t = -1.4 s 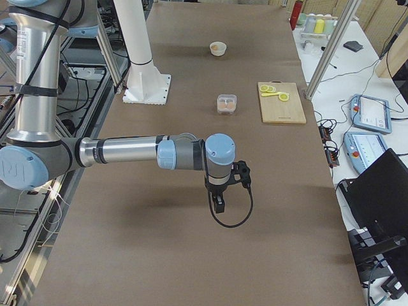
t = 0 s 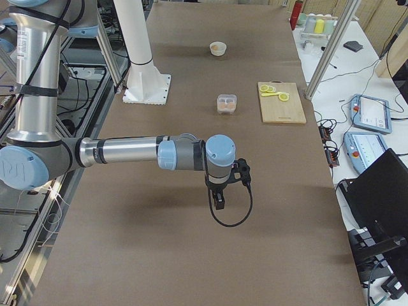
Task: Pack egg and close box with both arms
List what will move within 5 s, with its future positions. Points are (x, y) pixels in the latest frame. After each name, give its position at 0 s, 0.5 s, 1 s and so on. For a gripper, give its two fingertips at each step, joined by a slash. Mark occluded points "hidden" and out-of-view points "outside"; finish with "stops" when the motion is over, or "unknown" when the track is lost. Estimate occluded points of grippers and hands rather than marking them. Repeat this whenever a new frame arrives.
robot's left gripper: outside outside outside/(220, 0) (221, 11)/(224, 14) (218, 32)/(225, 37) (214, 42)/(221, 47) (214, 46)/(220, 49) (214, 46)/(220, 50) stops
robot's right gripper: (213, 183)/(218, 205) (214, 176)/(220, 198) (217, 170)/(222, 191) (218, 168)/(222, 190) (218, 168)/(222, 189) (218, 167)/(223, 188) stops

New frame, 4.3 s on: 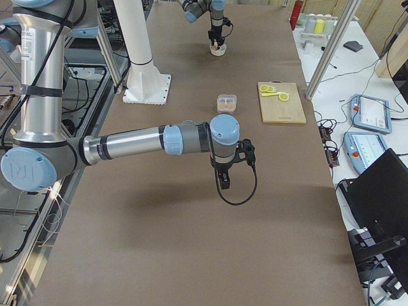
brown egg: (215, 48) (215, 48) (215, 47) (221, 48) (229, 48) (235, 51) (232, 67) (228, 78) (223, 88) (224, 91) (224, 94)
robot's left gripper: (213, 47)/(218, 51) (212, 48)/(218, 51) (212, 49)/(216, 52) (212, 49)/(216, 51) (222, 44)/(224, 46) (237, 52)/(237, 53) (235, 68)/(233, 68) (227, 80)/(224, 81) (226, 88)/(222, 90) (226, 92)/(222, 95) (226, 93)/(222, 96)

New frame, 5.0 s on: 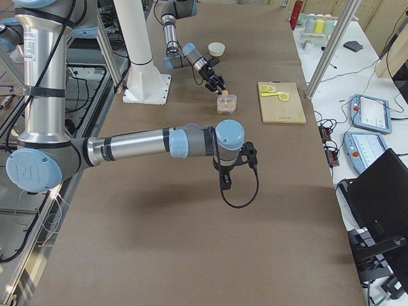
robot's left gripper: (226, 93)/(222, 96) (224, 94)/(220, 97) (225, 92)/(218, 96) (228, 86)/(220, 91) (235, 74)/(234, 74) (238, 55)/(238, 55) (235, 31)/(235, 31) (230, 14)/(233, 15) (228, 5)/(230, 6) (227, 1)/(229, 2) outside/(229, 0)
robot's right gripper: (220, 164)/(224, 185) (220, 164)/(224, 185) (220, 163)/(224, 184) (222, 160)/(227, 181) (234, 141)/(238, 159) (238, 118)/(242, 133) (232, 114)/(233, 118) (227, 111)/(227, 112) (225, 107)/(225, 107) (227, 101)/(227, 101) (228, 97)/(228, 97)

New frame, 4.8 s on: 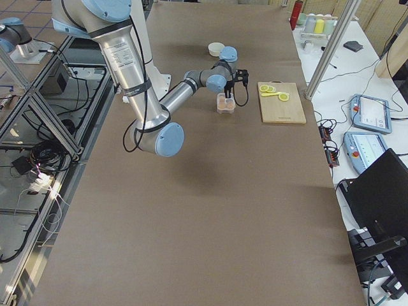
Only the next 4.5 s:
robot's left gripper: outside/(229, 1) outside outside outside outside/(219, 0) stops
robot's right gripper: (227, 99)/(227, 99) (233, 97)/(233, 97) (244, 121)/(244, 121) (241, 163)/(241, 163) (225, 191)/(226, 197) (217, 196)/(220, 216) stops

